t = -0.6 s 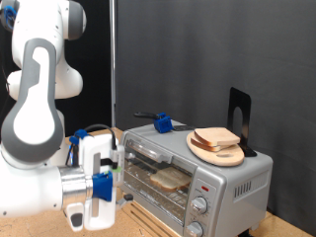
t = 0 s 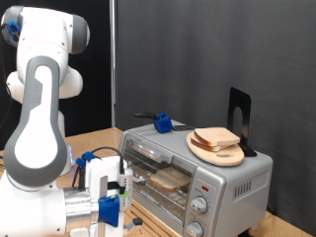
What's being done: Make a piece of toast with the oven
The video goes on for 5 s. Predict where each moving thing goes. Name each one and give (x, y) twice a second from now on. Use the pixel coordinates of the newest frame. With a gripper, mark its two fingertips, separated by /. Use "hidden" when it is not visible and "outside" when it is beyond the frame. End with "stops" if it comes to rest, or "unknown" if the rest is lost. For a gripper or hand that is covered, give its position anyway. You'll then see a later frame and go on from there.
gripper: (141, 220)/(144, 185) outside/(162, 207) outside/(170, 224) outside/(180, 231) outside/(188, 226) outside/(194, 223) outside/(194, 228) outside/(196, 235) outside outside outside/(193, 227)

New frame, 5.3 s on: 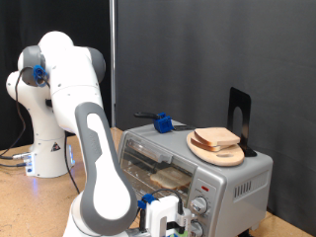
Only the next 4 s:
gripper: outside/(195, 221) outside/(197, 221) outside/(195, 227) (194, 235)/(195, 231) (194, 234)/(194, 230) (195, 233)/(194, 229) (195, 233)/(194, 228) (195, 233)/(194, 228) outside/(188, 213)

